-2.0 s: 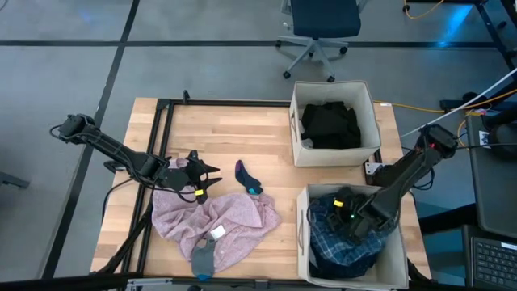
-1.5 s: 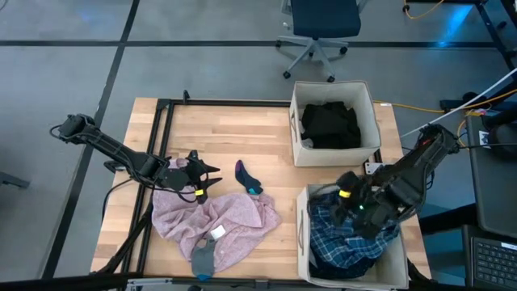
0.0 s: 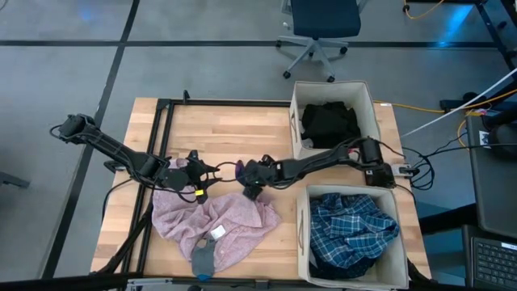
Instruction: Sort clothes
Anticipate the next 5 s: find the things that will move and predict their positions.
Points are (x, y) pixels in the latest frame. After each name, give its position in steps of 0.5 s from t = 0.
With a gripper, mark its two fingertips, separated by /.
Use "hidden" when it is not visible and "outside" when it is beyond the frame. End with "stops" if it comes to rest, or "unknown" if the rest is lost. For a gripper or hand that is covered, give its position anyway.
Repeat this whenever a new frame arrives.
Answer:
navy sock with purple toe: (247, 179) (250, 176) (267, 179) (299, 192) (325, 203) (327, 206) (327, 213) stops
robot's left gripper: (220, 171)/(222, 178) (220, 171)/(222, 178) (220, 171)/(222, 178) (220, 171)/(222, 178) (220, 171)/(222, 178) (220, 170)/(222, 178) (225, 178)/(226, 187) (208, 226)/(204, 234) (206, 237)/(203, 245) (207, 237)/(205, 243) (209, 232)/(209, 232)
robot's right gripper: (245, 182)/(251, 172) (247, 183)/(248, 181) (251, 176)/(251, 176) (285, 193)/(285, 192) (325, 212)/(326, 210) (326, 215)/(330, 208) (303, 219)/(304, 201) (257, 193)/(262, 176) (237, 197)/(239, 180) (235, 198)/(238, 183) (234, 204)/(236, 188)

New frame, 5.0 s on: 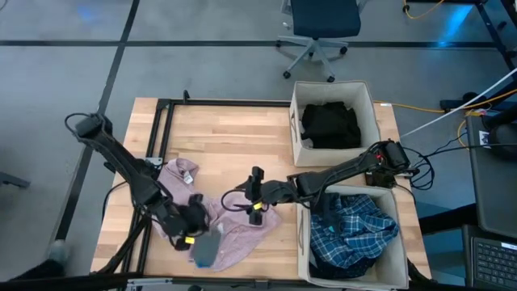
gray sock with blue toe: (208, 247) (222, 211) (229, 196) (229, 195) (248, 196) (278, 199) (309, 201) (320, 202) stops
robot's left gripper: (209, 232)/(209, 232) (217, 201)/(217, 201) (220, 188)/(220, 188) (222, 188)/(222, 189) (218, 188)/(219, 197) (205, 190)/(206, 200) (205, 191)/(206, 201) (203, 195)/(204, 205) (195, 204)/(196, 213) (181, 212)/(182, 220) (175, 211)/(178, 219)
robot's right gripper: (234, 204)/(236, 188) (232, 210)/(232, 194) (224, 213)/(224, 197) (223, 202)/(223, 201) (237, 198)/(237, 197) (306, 194)/(306, 194) (332, 201)/(333, 199) (332, 219)/(341, 206) (297, 218)/(294, 193) (259, 208)/(260, 184) (243, 223)/(240, 203)

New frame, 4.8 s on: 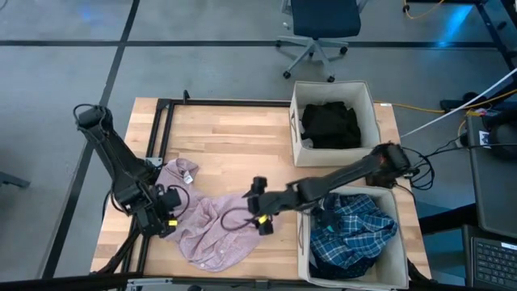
pink shirt: (212, 219) (213, 219) (238, 217) (240, 215) (241, 214) (242, 213) (242, 211) (242, 203) (267, 192) (309, 181) (329, 190)
robot's left gripper: (175, 211)/(177, 219) (189, 207)/(192, 215) (222, 208)/(224, 216) (204, 208)/(206, 217) (210, 215)/(212, 223) (230, 208)/(231, 216) (236, 210)/(237, 218) (213, 210)/(213, 218) (207, 205)/(208, 213) stops
robot's right gripper: (245, 218)/(244, 196) (233, 226)/(231, 206) (238, 217)/(237, 197) (238, 219)/(237, 198) (234, 223)/(233, 204) (228, 220)/(228, 201) (229, 212)/(229, 207) (232, 204)/(233, 199) (242, 180)/(243, 175) (291, 172)/(293, 165) (357, 186)/(356, 179)

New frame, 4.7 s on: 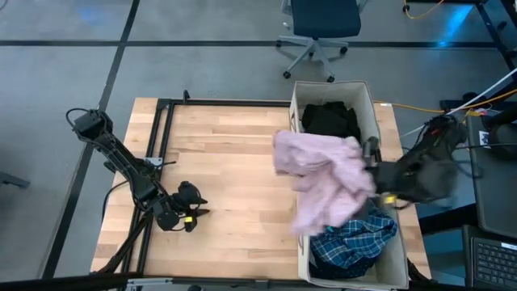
pink shirt: (326, 177) (332, 198) (338, 219) (336, 231) stops
robot's left gripper: (208, 203)/(210, 211) (209, 203)/(211, 210) (210, 200)/(213, 208) (212, 195)/(215, 202) (212, 194)/(215, 202) (212, 195)/(215, 203) (212, 195)/(215, 202) (213, 194)/(215, 202) (214, 185)/(217, 194) (219, 182)/(221, 191) (216, 177)/(218, 186)
robot's right gripper: (321, 172)/(322, 165) (368, 199)/(367, 193) (352, 221)/(353, 216) (328, 223)/(329, 219) (319, 222)/(321, 217) (329, 228)/(334, 213) (323, 201)/(328, 184) (295, 161)/(295, 159) (313, 156)/(313, 154) (323, 163)/(323, 161) (335, 159)/(335, 157)

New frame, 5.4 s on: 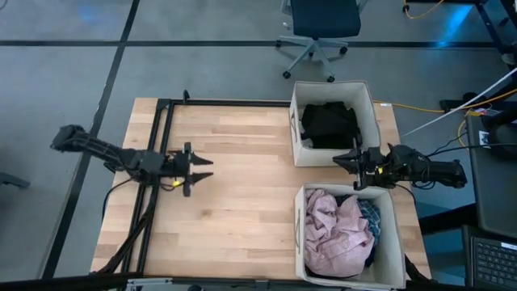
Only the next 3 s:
robot's left gripper: (214, 165)/(214, 175) (205, 146)/(207, 155) stops

